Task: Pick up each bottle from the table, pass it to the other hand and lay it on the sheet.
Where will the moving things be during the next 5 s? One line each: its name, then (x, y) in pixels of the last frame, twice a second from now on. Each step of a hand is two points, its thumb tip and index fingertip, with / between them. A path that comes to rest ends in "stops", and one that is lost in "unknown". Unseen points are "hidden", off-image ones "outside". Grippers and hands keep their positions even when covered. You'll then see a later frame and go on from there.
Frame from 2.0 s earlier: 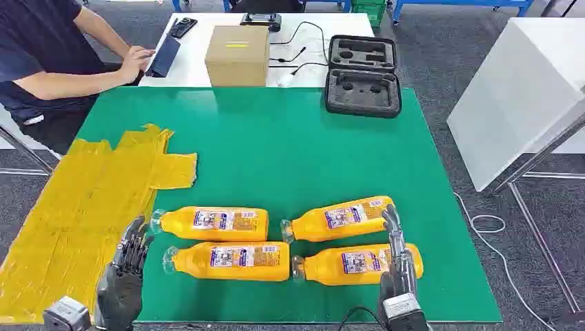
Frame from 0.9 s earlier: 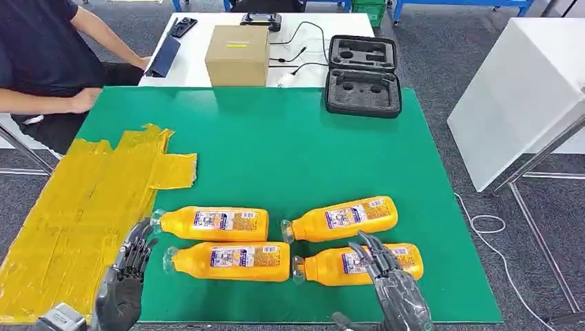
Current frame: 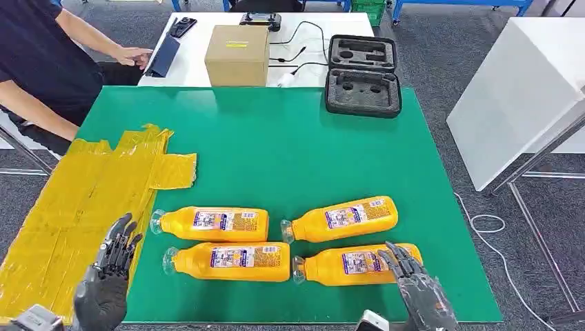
left robot hand: (91, 269)/(129, 215) (76, 280)/(115, 223) (61, 292)/(101, 231) (57, 295)/(97, 233) (55, 294)/(97, 232) (44, 300)/(92, 225) (48, 297)/(98, 224) (48, 295)/(98, 222) (47, 293)/(98, 219) (44, 289)/(96, 217) (39, 287)/(88, 217)
right robot hand: (375, 315)/(379, 251) (384, 309)/(381, 249) (393, 303)/(383, 246) (395, 294)/(390, 240) (395, 294)/(393, 238) (397, 291)/(399, 238) (391, 288)/(388, 236) (387, 287)/(383, 238) (383, 287)/(378, 240) (381, 289)/(375, 240) (372, 288)/(369, 244)
human hand on the right: (133, 64)/(153, 52) (135, 65)/(153, 52) (136, 66)/(153, 51) (139, 63)/(154, 49) (141, 65)/(155, 50) (135, 76)/(148, 62) (135, 77)/(148, 62) outside outside outside outside

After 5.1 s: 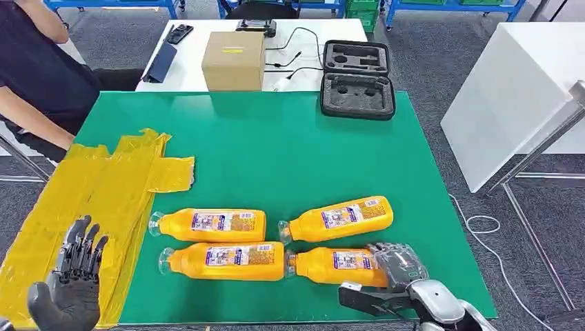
orange juice bottle: (348, 266) (346, 275) (327, 245) (308, 215) (258, 193) (211, 187) (178, 196) (144, 220) (122, 235) (119, 236) (126, 233)
left robot hand: (37, 286)/(87, 217) (18, 295)/(71, 221) (39, 284)/(77, 208) (60, 274)/(83, 195) (97, 258)/(90, 183) (131, 249)/(96, 181) (127, 245)/(86, 179) (100, 241)/(64, 175) (84, 239)/(52, 172) (82, 238)/(54, 171) (98, 236)/(70, 169)
right robot hand: (370, 288)/(367, 245) (373, 300)/(364, 251) (354, 277)/(352, 223) (336, 254)/(340, 194) (290, 235)/(296, 173) (250, 227)/(254, 164) (227, 231)/(226, 170) (206, 243)/(192, 185) (191, 251)/(171, 196) (186, 254)/(168, 198) (188, 256)/(173, 199)
human hand on the right: outside (3, 9)/(0, 3) (5, 8)/(0, 9) (6, 6)/(0, 15) (11, 2)/(0, 10) (10, 2)/(0, 7) (5, 4)/(0, 11) (4, 6)/(0, 14) (20, 21)/(21, 31) (63, 57)/(75, 68) (106, 73)/(120, 78)

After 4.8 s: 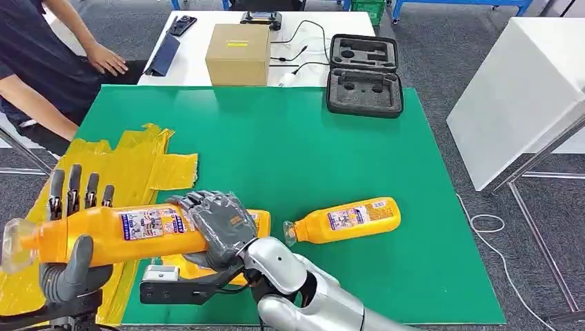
orange juice bottle: (119, 235) (137, 230) (146, 230) (151, 222) (160, 214) (158, 214) (147, 217) (130, 225) (87, 233) (41, 238) (54, 229)
left robot hand: (86, 237)/(59, 170) (116, 235)/(88, 168) (129, 234)/(100, 165) (151, 232)/(122, 168) (166, 230)/(144, 166) (170, 224)/(152, 169) (163, 221)/(145, 178) (145, 227)/(127, 184) (95, 234)/(69, 189) (78, 239)/(13, 221) (81, 244)/(51, 202)
right robot hand: (185, 255)/(167, 198) (194, 258)/(181, 200) (201, 258)/(190, 199) (204, 251)/(194, 194) (208, 245)/(203, 187) (207, 246)/(201, 189) (200, 252)/(194, 195) (197, 269)/(188, 203) (197, 277)/(203, 203) (270, 238)/(286, 173) (322, 256)/(329, 181)
human hand on the right: (102, 72)/(117, 75) (111, 73)/(124, 82) stops

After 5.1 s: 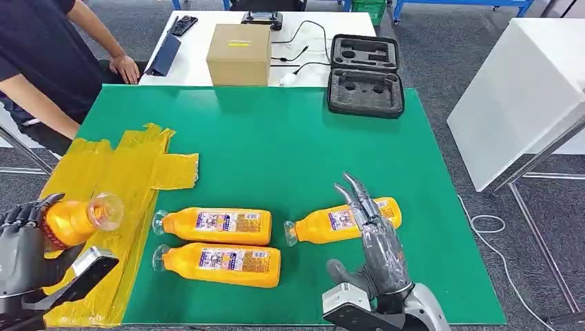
orange juice bottle: (59, 227) (95, 209) (142, 179) (143, 175) (141, 175) (145, 169) (154, 156) (146, 136) (118, 78) (141, 56) (154, 61)
left robot hand: (82, 245)/(63, 195) (121, 229)/(116, 181) (167, 199)/(175, 156) (169, 192)/(175, 152) (172, 188)/(173, 146) (181, 185)/(175, 142) (193, 181)/(183, 140) (175, 154)/(156, 114) (70, 169)/(54, 115) (24, 211)/(4, 145) (16, 191)/(3, 121)
right robot hand: (331, 263)/(335, 185) (334, 274)/(335, 193) (335, 287)/(332, 201) (327, 290)/(325, 204) (318, 293)/(317, 206) (314, 292)/(315, 205) (314, 290)/(316, 203) (312, 283)/(319, 200) (282, 297)/(290, 221) (264, 304)/(263, 237) (265, 291)/(259, 232)
human hand on the left: outside outside outside outside (57, 160)/(62, 178) (73, 151)/(75, 166) (99, 136)/(96, 146) (123, 120)/(133, 136) (105, 65)/(130, 85) (135, 53)/(150, 59) (137, 61)/(157, 68)

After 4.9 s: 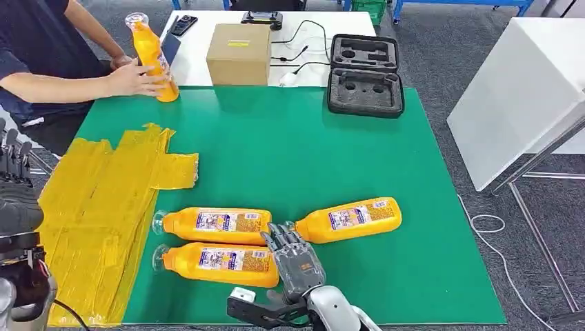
orange juice bottle: (218, 262) (218, 261) (217, 260) (217, 264) (217, 270) (220, 274) (226, 273) (229, 271) (231, 271) (235, 255) (239, 235)
left robot hand: (18, 197)/(2, 123) (9, 168)/(9, 110) (3, 147)/(13, 100) (2, 153)/(8, 99) (2, 184)/(2, 119) (2, 198)/(2, 130) (2, 184)/(4, 119) (2, 171)/(3, 105) (2, 167)/(3, 99) (2, 192)/(4, 124) (2, 223)/(4, 156)
right robot hand: (268, 293)/(261, 233) (256, 286)/(248, 229) (248, 284)/(238, 228) (253, 292)/(233, 240) (262, 299)/(233, 251) (266, 300)/(238, 253) (269, 298)/(243, 251) (272, 297)/(250, 249) (273, 296)/(254, 249) (275, 288)/(265, 237) (277, 279)/(278, 221)
human hand on the left: (137, 61)/(157, 68) outside outside outside outside outside (129, 29)/(135, 32) (133, 40)/(138, 49) (136, 36)/(155, 41) (135, 37)/(154, 43) (133, 40)/(147, 48)

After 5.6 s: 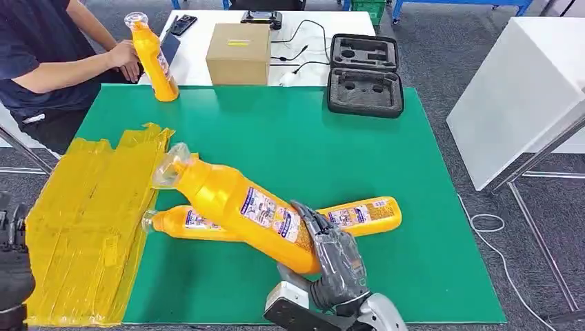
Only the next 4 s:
orange juice bottle: (245, 210) (239, 190) (217, 187) (197, 185) (188, 185) (167, 194) (147, 200) (129, 203) (111, 207)
left robot hand: (3, 261)/(4, 195) (58, 261)/(82, 196) (123, 239)/(115, 180) (133, 219)/(116, 172) (109, 211)/(102, 178) (101, 197)/(91, 175) (111, 198)/(101, 173) (124, 203)/(115, 173) (136, 208)/(129, 172)
right robot hand: (279, 267)/(292, 202) (271, 243)/(284, 182) (256, 237)/(260, 177) (241, 232)/(243, 171) (231, 232)/(236, 172) (216, 238)/(214, 179) (203, 242)/(198, 181) (192, 245)/(184, 182) (181, 247)/(170, 184)
human hand on the left: (132, 43)/(139, 55) (103, 77)/(108, 84) outside outside outside outside outside outside outside

